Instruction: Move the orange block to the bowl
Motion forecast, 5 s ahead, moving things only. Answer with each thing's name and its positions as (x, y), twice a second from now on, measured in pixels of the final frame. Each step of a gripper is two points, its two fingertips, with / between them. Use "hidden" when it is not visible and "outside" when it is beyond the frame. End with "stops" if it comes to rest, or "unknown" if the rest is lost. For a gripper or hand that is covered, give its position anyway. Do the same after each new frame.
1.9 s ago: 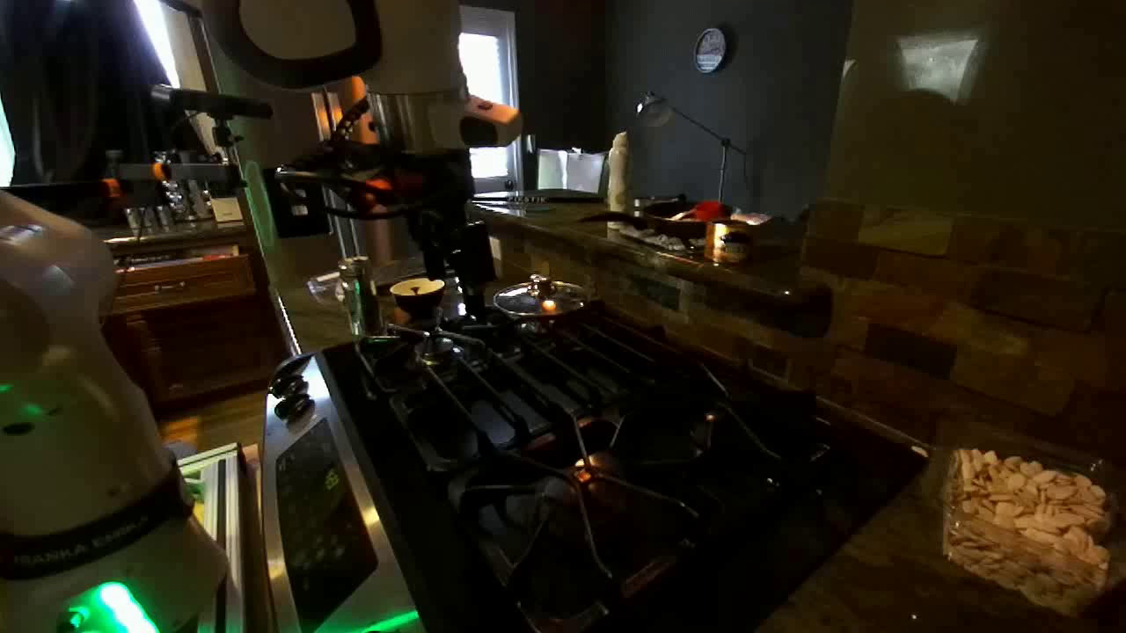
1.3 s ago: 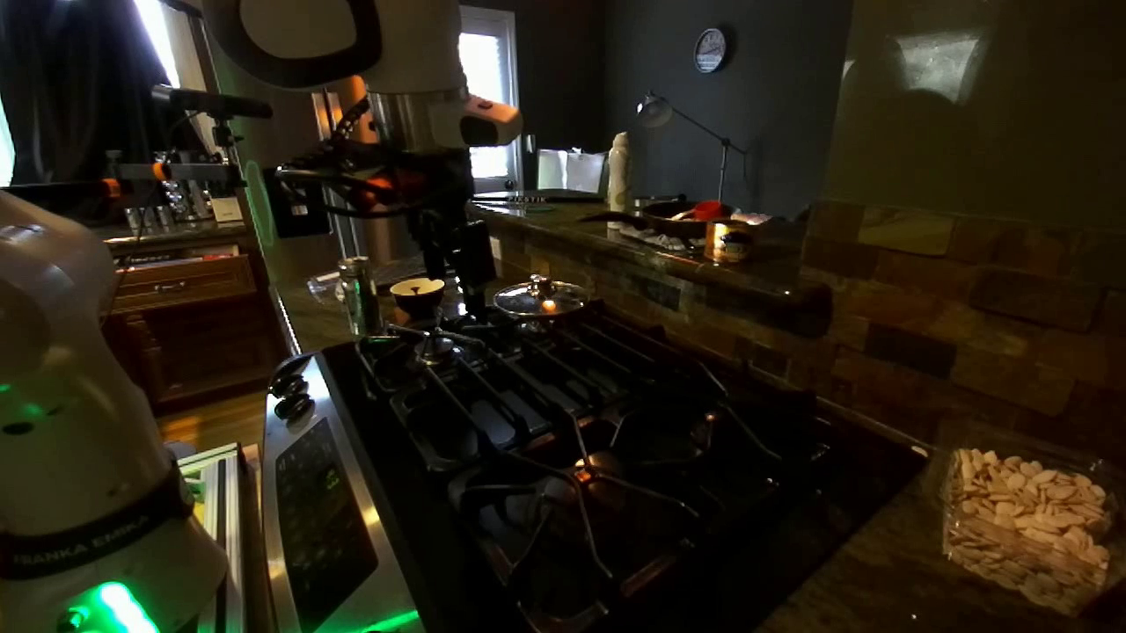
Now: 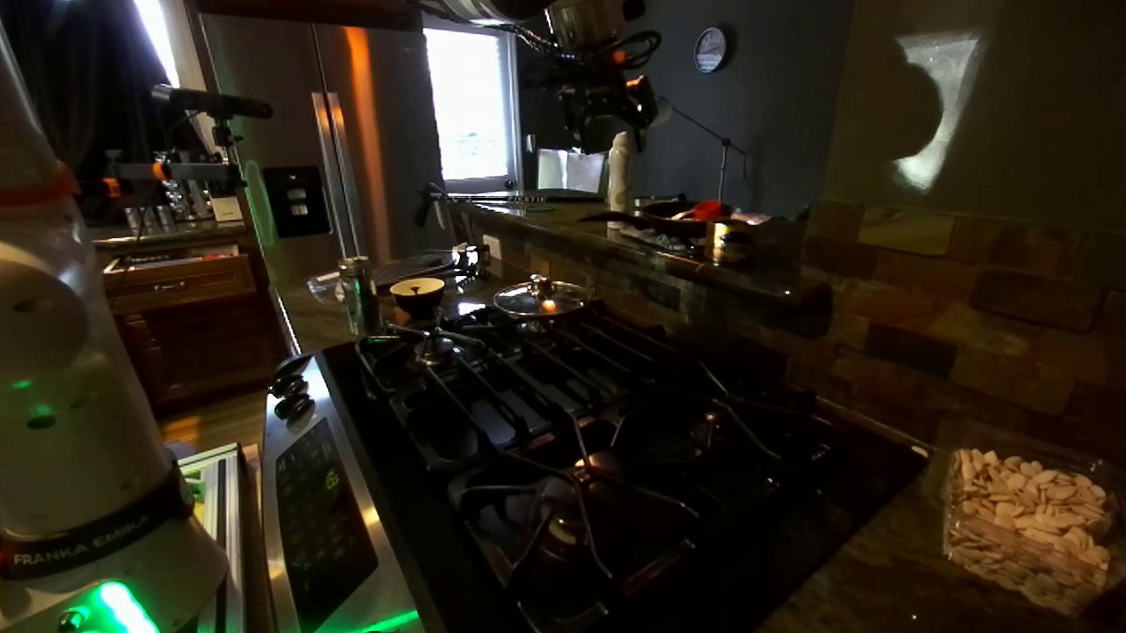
gripper: (642, 150)/(593, 153) (629, 140)/(587, 134) (645, 153)/(619, 138) (652, 170)/(632, 150) (648, 178)/(644, 157) (662, 202)/(669, 180) (679, 206)/(684, 181) (683, 205)/(686, 179) (677, 214)/(679, 187) (672, 217)/(673, 200) (680, 214)/(681, 193)

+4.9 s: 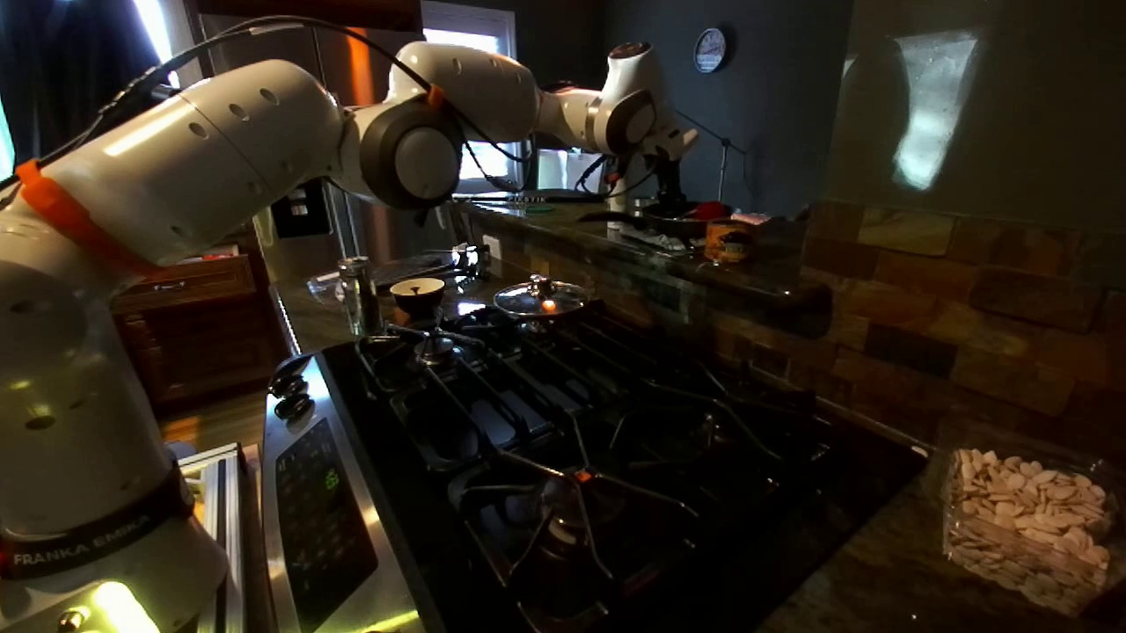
red-orange plastic scoop: (702, 213) (702, 213) (702, 213) (702, 213) (702, 213) (702, 213) (703, 212) (705, 203) (708, 160) (688, 121) (672, 121)
gripper: (678, 216)/(679, 197) (681, 205)/(679, 183) (687, 210)/(684, 192) (704, 202)/(700, 182) (699, 210)/(695, 193) (694, 218)/(689, 202) (687, 216)/(686, 212) (689, 213)/(689, 212) (693, 161)/(693, 160) (670, 122)/(670, 120) (658, 122)/(658, 121)

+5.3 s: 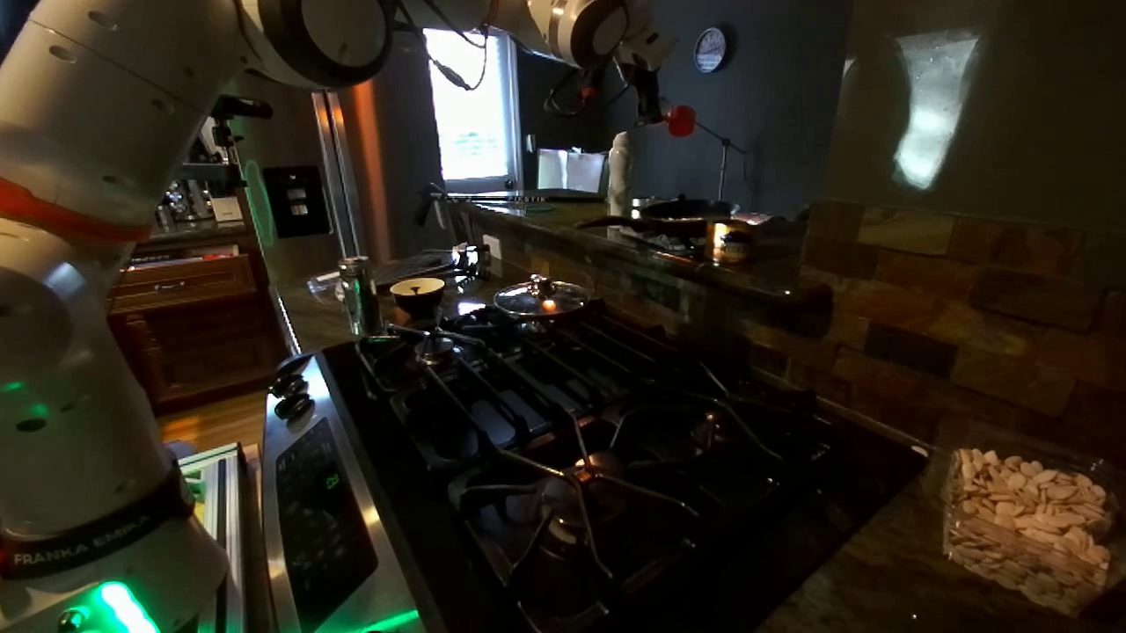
red-orange plastic scoop: (674, 121) (672, 120) (638, 116) (608, 124) (585, 131) (531, 158) (475, 183) (442, 196) (405, 215) (409, 235) (412, 255)
gripper: (659, 121)/(659, 120) (658, 120)/(659, 119) (621, 113)/(621, 112) (573, 127)/(573, 126) (580, 127)/(580, 126) (516, 159)/(516, 158) (449, 181)/(449, 180) (416, 182)/(416, 180) (388, 207)/(387, 205) (394, 229)/(394, 228) (398, 244)/(398, 244)

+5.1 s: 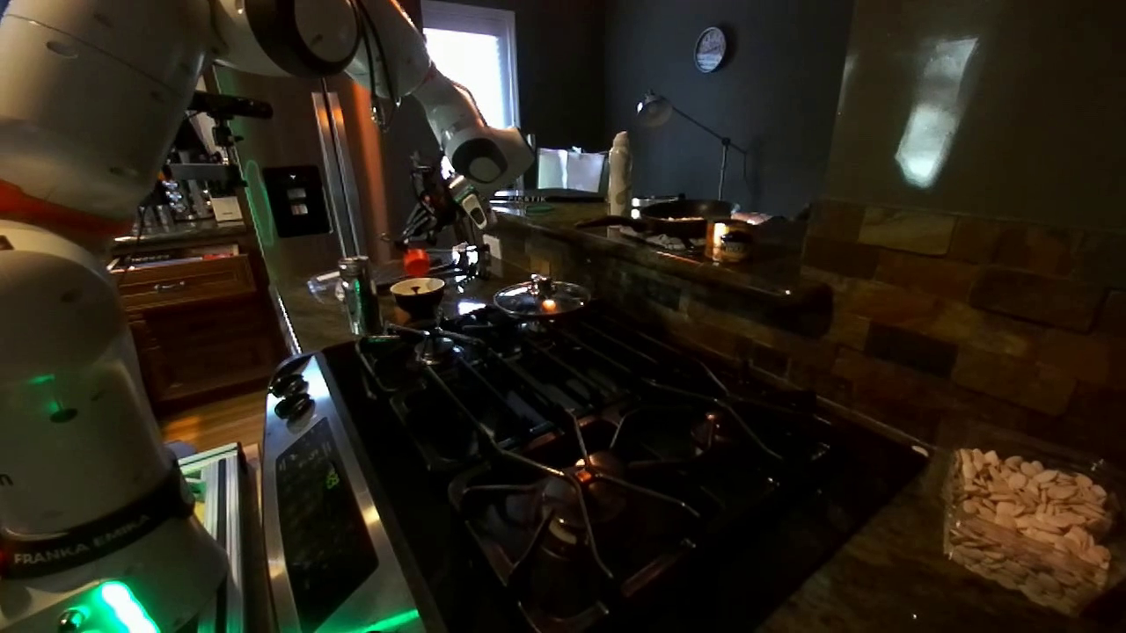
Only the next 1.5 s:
red-orange plastic scoop: (413, 260) (417, 278) (416, 288) (413, 290)

